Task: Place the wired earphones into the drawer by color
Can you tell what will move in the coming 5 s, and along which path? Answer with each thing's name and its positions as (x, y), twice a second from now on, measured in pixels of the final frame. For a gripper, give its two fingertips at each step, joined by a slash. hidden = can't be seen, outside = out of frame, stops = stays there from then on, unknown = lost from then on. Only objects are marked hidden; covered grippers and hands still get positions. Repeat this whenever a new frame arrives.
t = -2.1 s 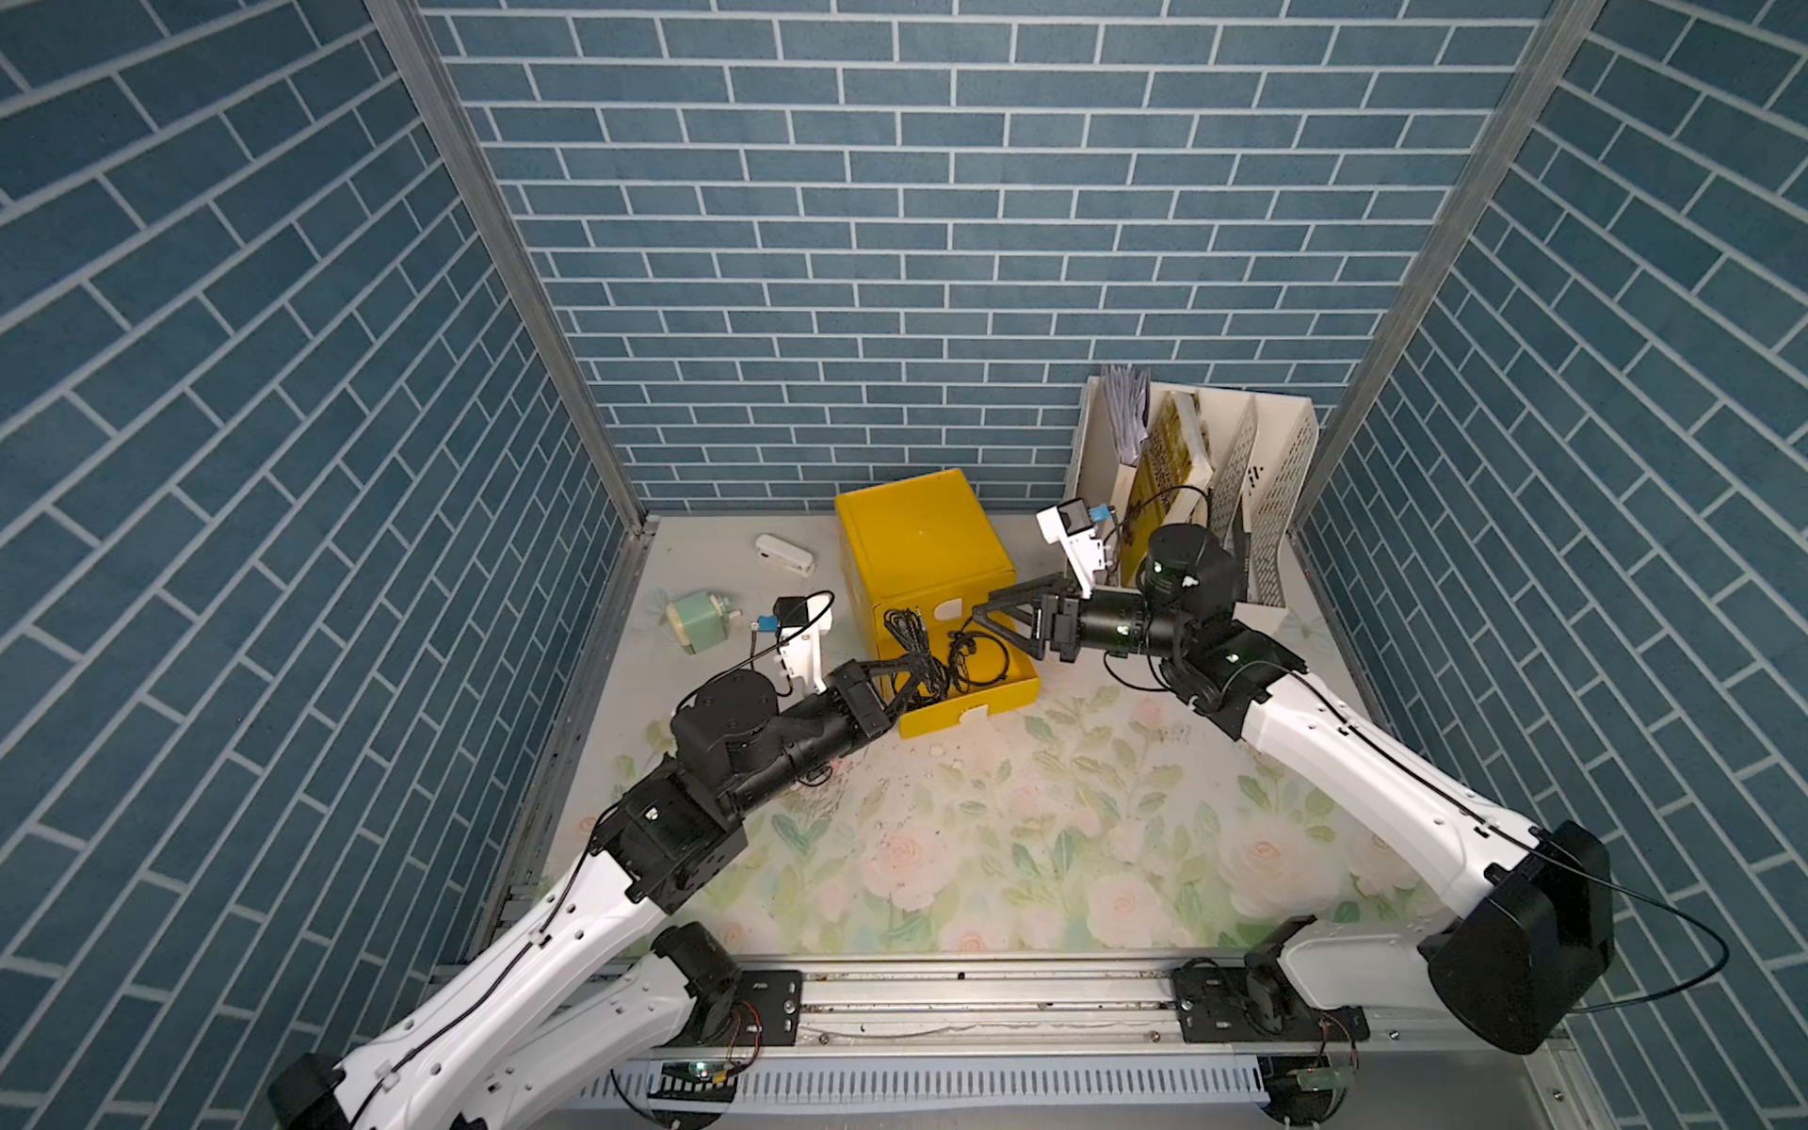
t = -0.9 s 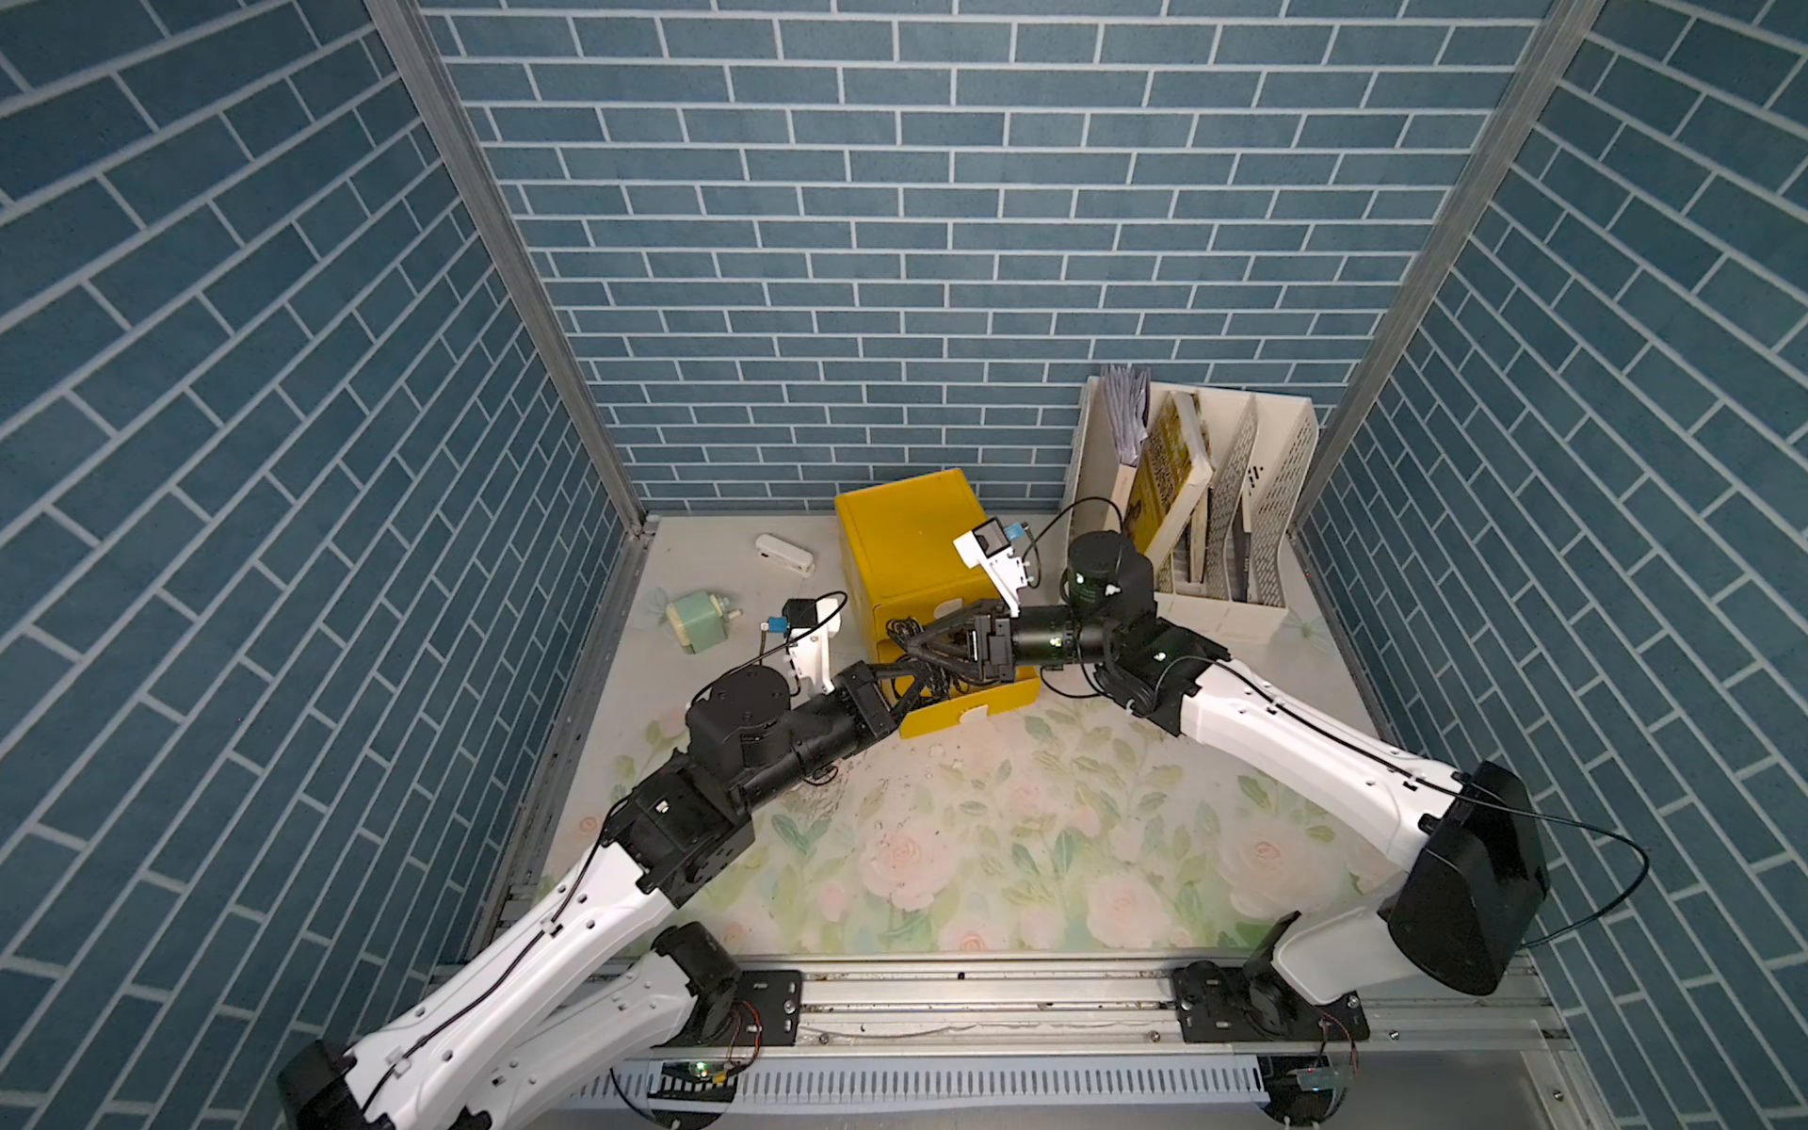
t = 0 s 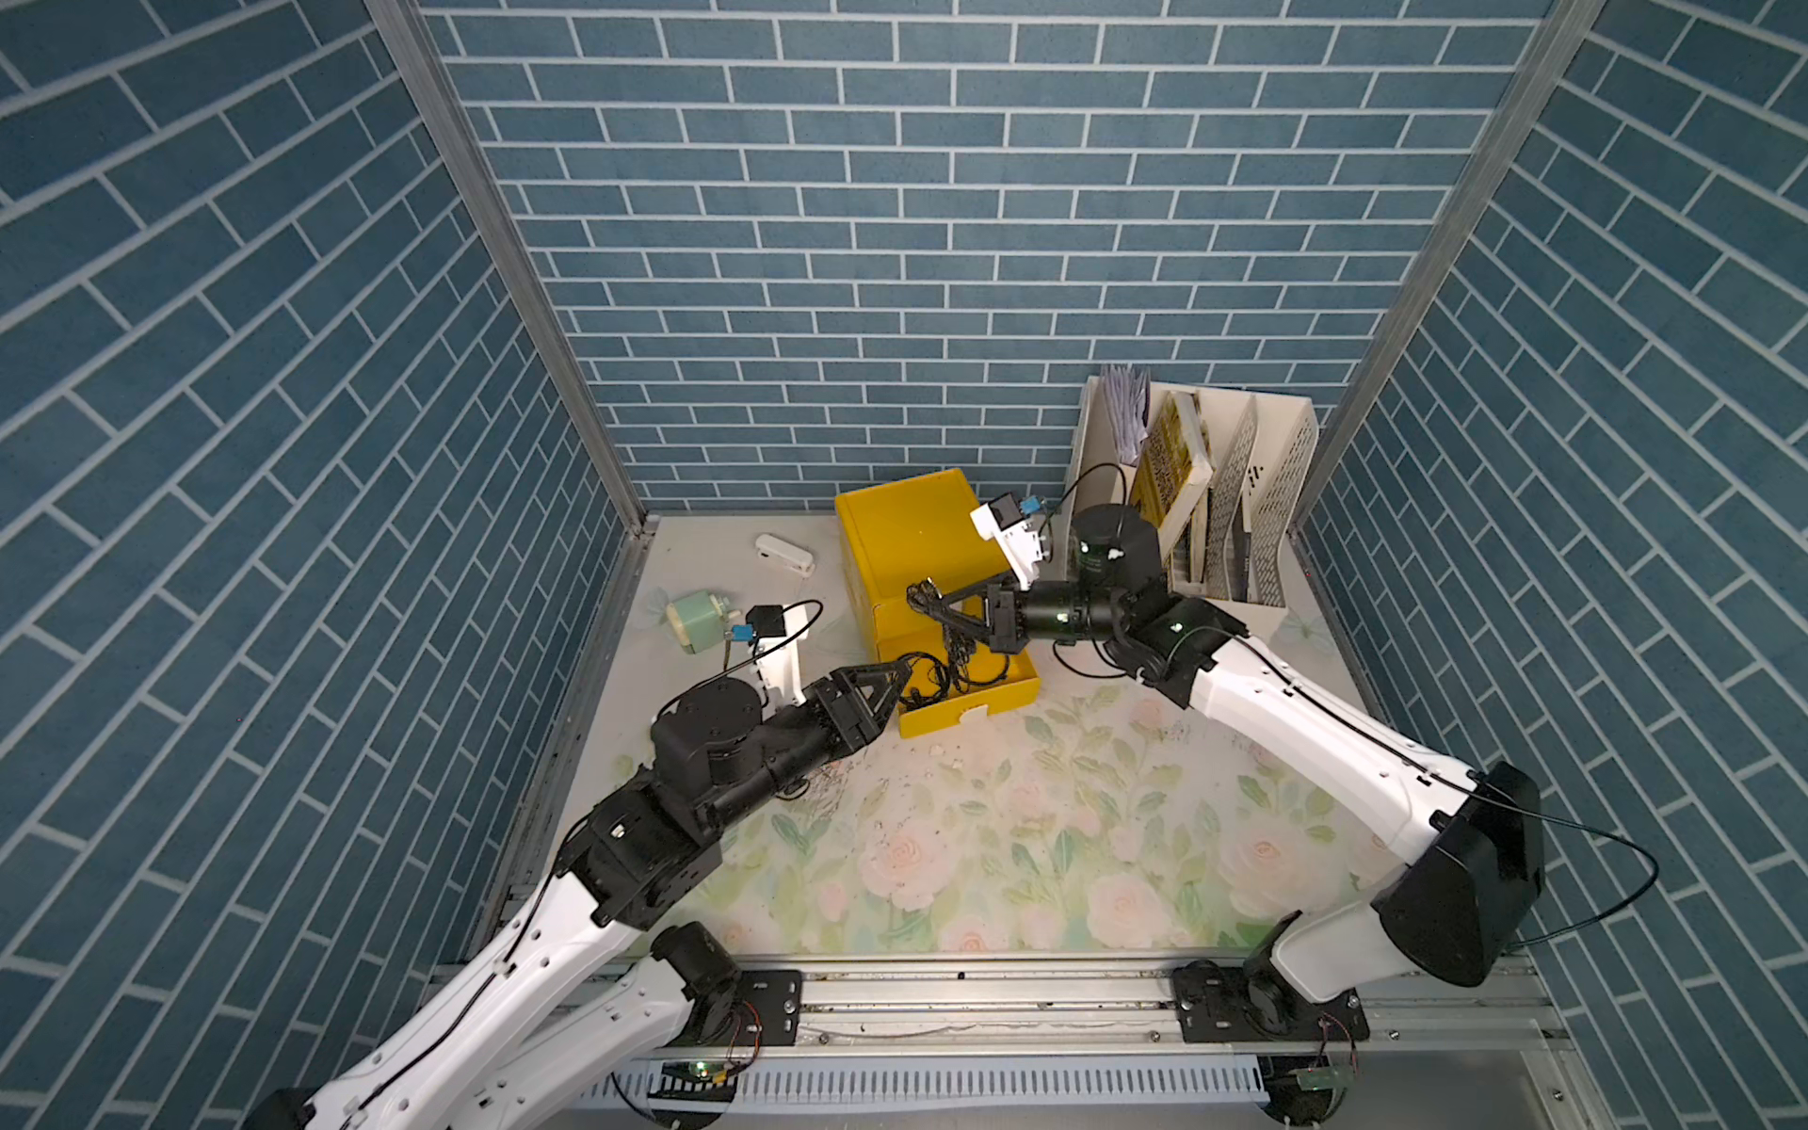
black wired earphones: (944, 621) (945, 638) (941, 661) (937, 670) (932, 676) (929, 678) (929, 678) (928, 673) (915, 638) hidden hidden
yellow drawer with white tab: (955, 678) (955, 678) (955, 678) (955, 678) (955, 678) (955, 678) (955, 678) (953, 674) (943, 642) (938, 627) (938, 627)
left gripper: (910, 664)/(912, 675) (846, 680)/(849, 688) (836, 689)/(842, 698) (852, 719)/(857, 728) (841, 726)/(847, 735) (842, 571)/(851, 582) (884, 530)/(899, 535) (905, 527)/(924, 527) (910, 537)/(930, 537) stops
right gripper: (929, 599)/(932, 610) (936, 619)/(939, 631) (938, 650)/(944, 664) (941, 656)/(950, 673) (951, 660)/(960, 679) (997, 680)/(997, 688) (993, 713)/(993, 721) (982, 700)/(979, 708) (970, 656)/(967, 664) (959, 646)/(956, 655) (967, 678)/(964, 687)

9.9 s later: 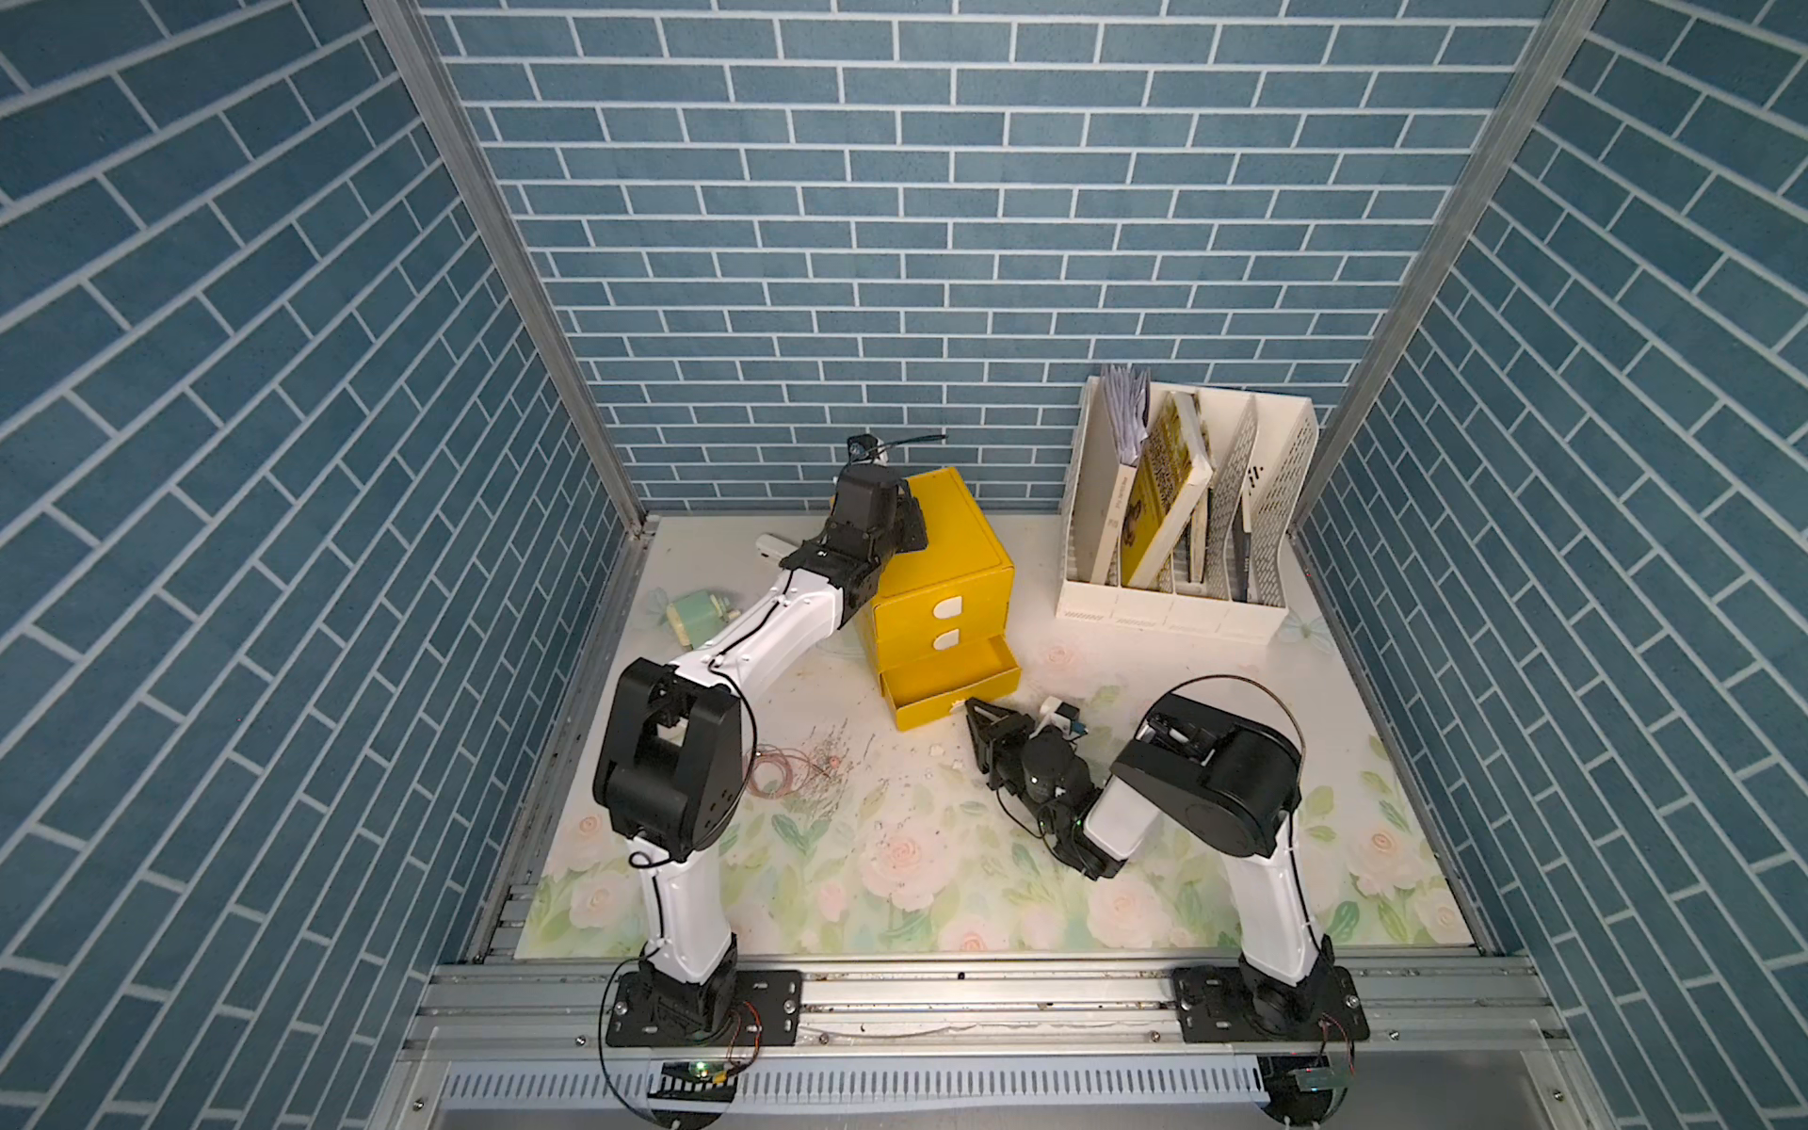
pink wired earphones: (777, 771) (777, 771) (777, 771) (777, 771) (777, 771) (778, 771) (781, 767) (789, 714) (874, 674) (942, 641) (962, 615)
left gripper: (907, 545)/(927, 545) (884, 530)/(900, 549) (857, 506)/(867, 550) (801, 690)/(828, 681) (772, 781)/(821, 725) (764, 790)/(813, 727) (773, 773)/(798, 744) (783, 708)/(793, 696) (861, 642)/(869, 639) (933, 615)/(942, 609) (962, 595)/(970, 589)
right gripper: (969, 701)/(966, 709) (994, 729)/(989, 738) (1012, 749)/(1009, 757) (1015, 732)/(1010, 740) (1041, 731)/(1035, 740) (1066, 738)/(1060, 746) (1069, 741)/(1063, 750) (1071, 743)/(1065, 751) stops

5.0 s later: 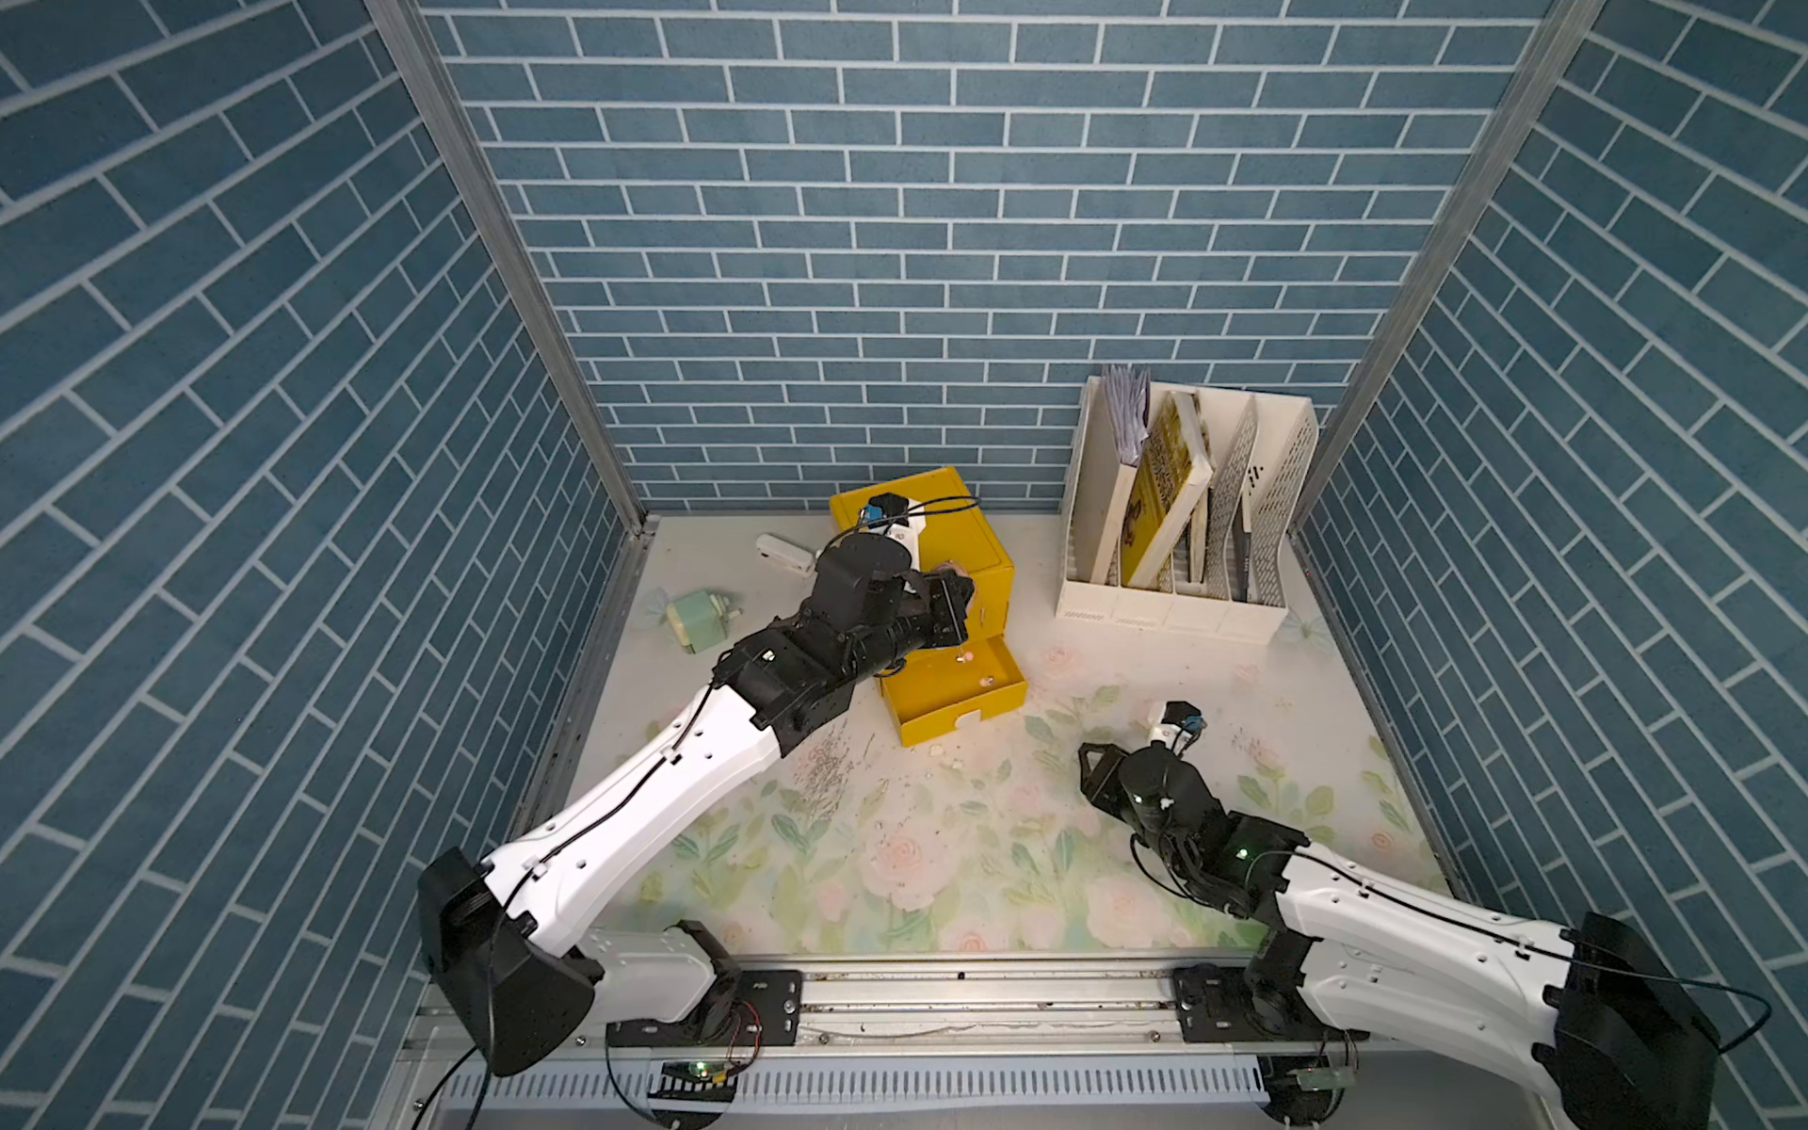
pink wired earphones: (963, 613) (959, 606) (953, 616) (947, 630) (940, 651) (931, 676) (929, 686) (932, 689) hidden hidden hidden
left gripper: (963, 593)/(972, 588) (963, 591)/(972, 585) (950, 599)/(958, 594) (942, 609)/(950, 603) (936, 631)/(947, 627) (933, 658)/(944, 655) (935, 670)/(946, 667) (941, 670)/(952, 667) (927, 686)/(946, 684) (924, 695)/(948, 693) (918, 701)/(946, 703)

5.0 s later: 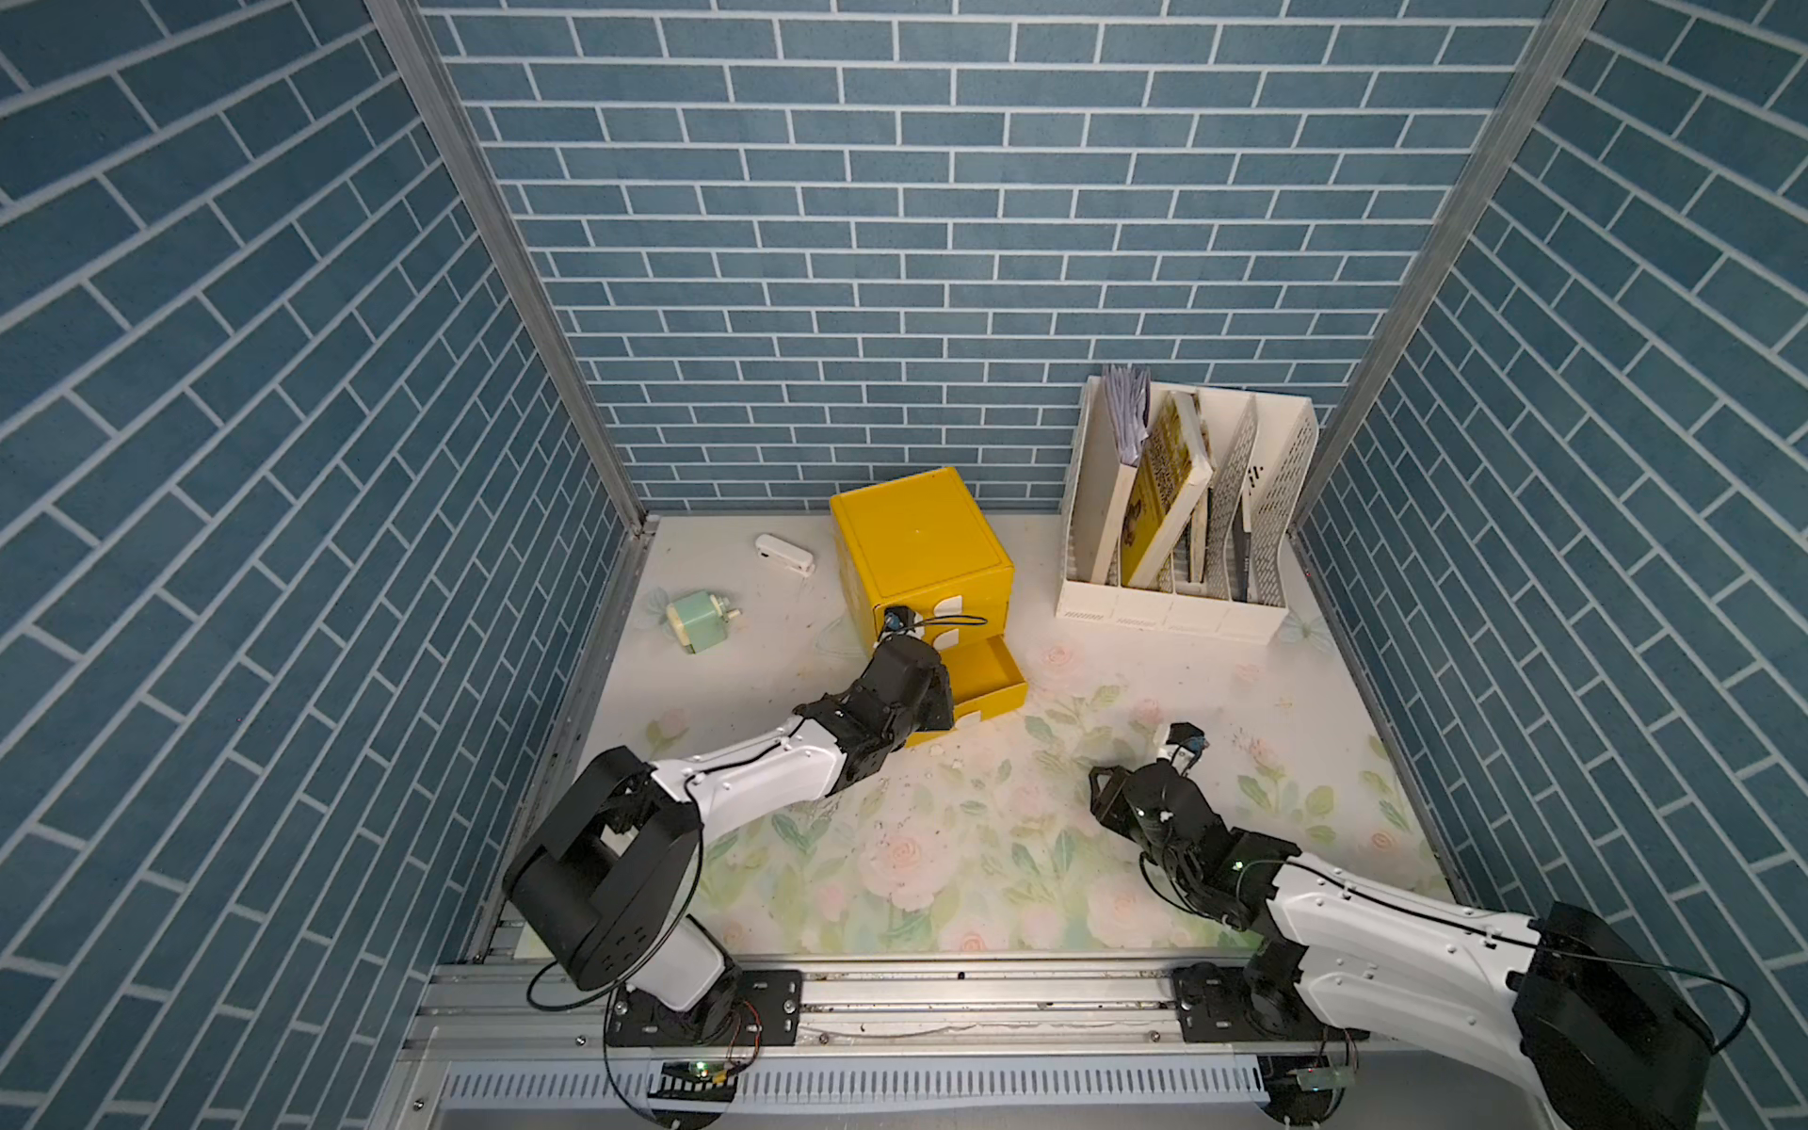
yellow drawer with white tab: (952, 689) (952, 689) (952, 689) (952, 689) (952, 689) (952, 689) (952, 689) (938, 664) stops
left gripper: (918, 701)/(946, 703) (922, 702)/(950, 708) (925, 683)/(951, 692) (916, 608)/(931, 637) (893, 542)/(901, 585) (884, 542)/(899, 558) (884, 548)/(904, 545) (887, 551)/(907, 548) (890, 554)/(910, 551) (916, 488)/(914, 532) (794, 574)/(823, 560)
right gripper: (1096, 766)/(1090, 774) (1096, 766)/(1090, 774) (1090, 766)/(1084, 775) (1057, 769)/(1053, 777) (1023, 777)/(1020, 785) (977, 756)/(974, 764) (941, 726)/(938, 734) (927, 675)/(924, 684) (918, 661)/(915, 670) (984, 696)/(981, 705) (1110, 638)/(1159, 653)

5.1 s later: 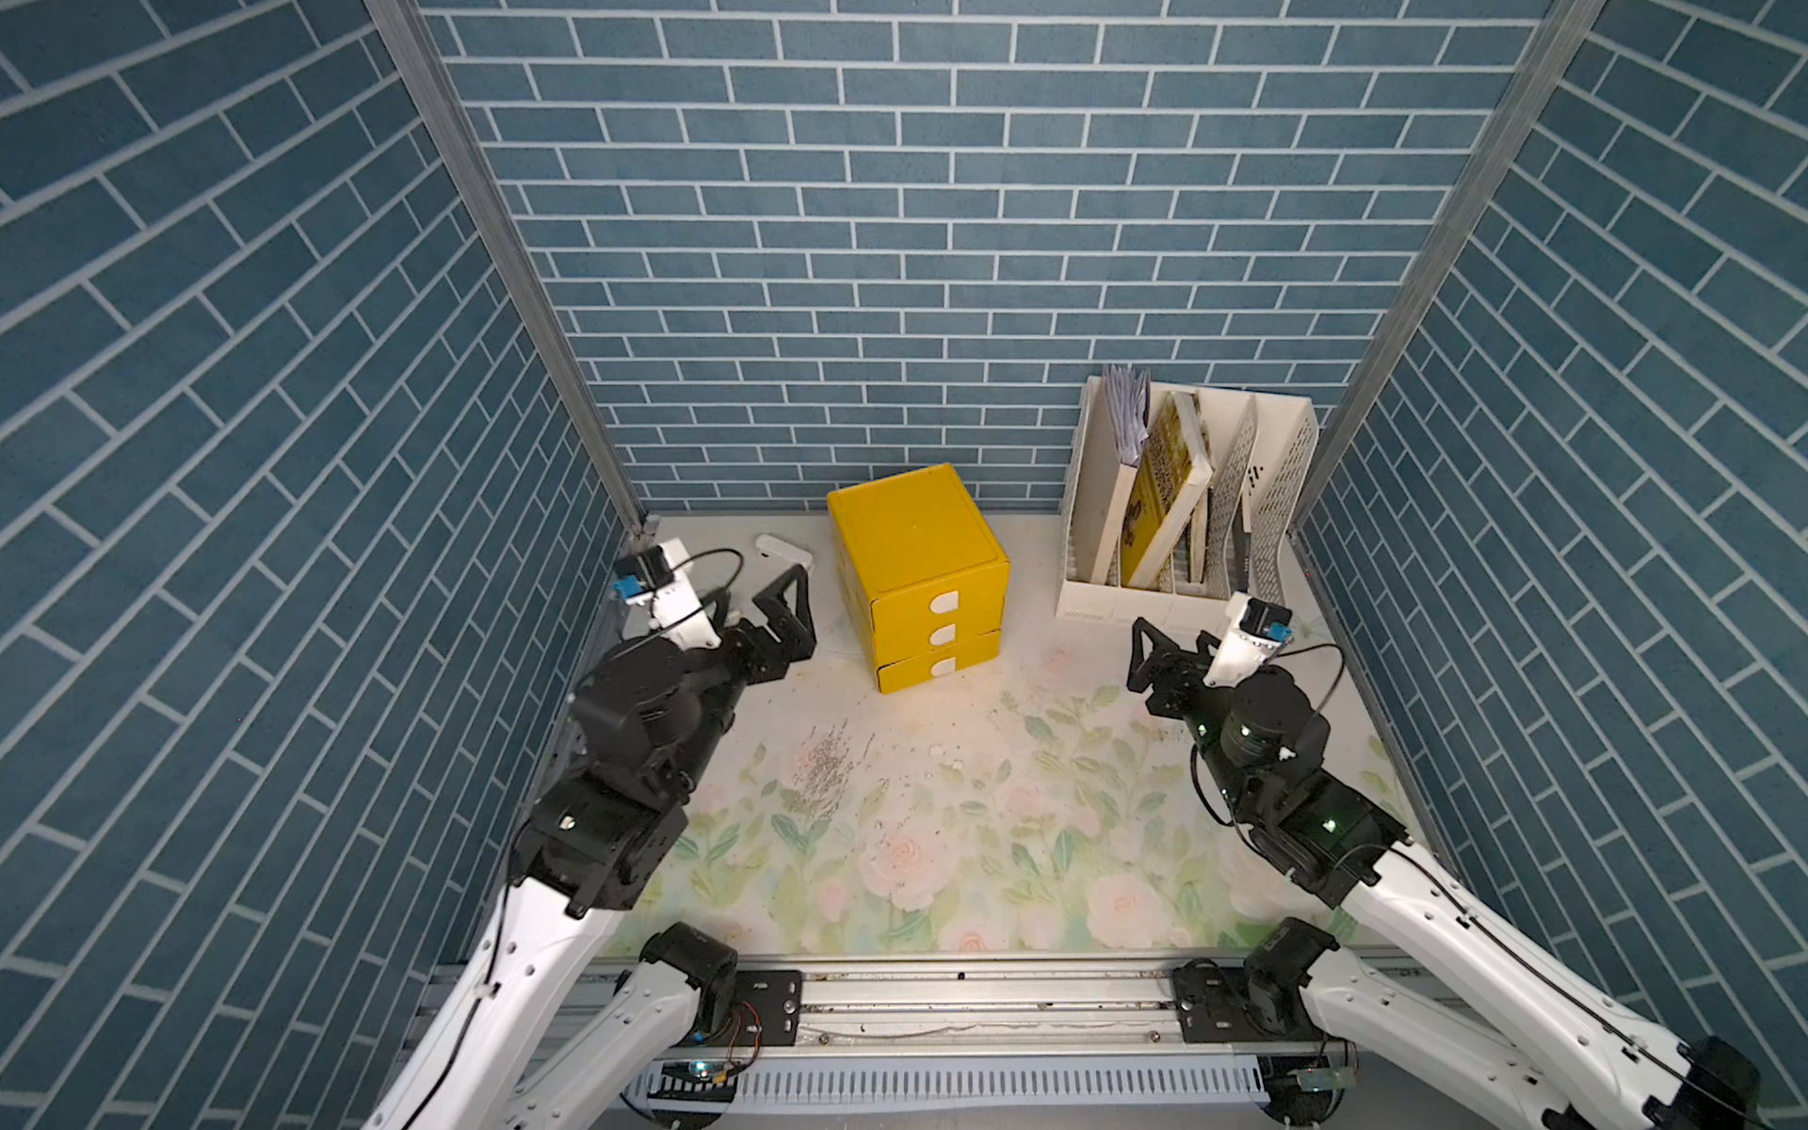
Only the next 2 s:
left gripper: (763, 599)/(799, 568) (686, 698)/(797, 664) (662, 694)/(761, 668) (666, 680)/(762, 660) (667, 678)/(763, 658)
right gripper: (1138, 621)/(1201, 638) (1212, 664)/(1322, 692) (1219, 677)/(1324, 705) (1202, 662)/(1305, 685) (1201, 658)/(1305, 684)

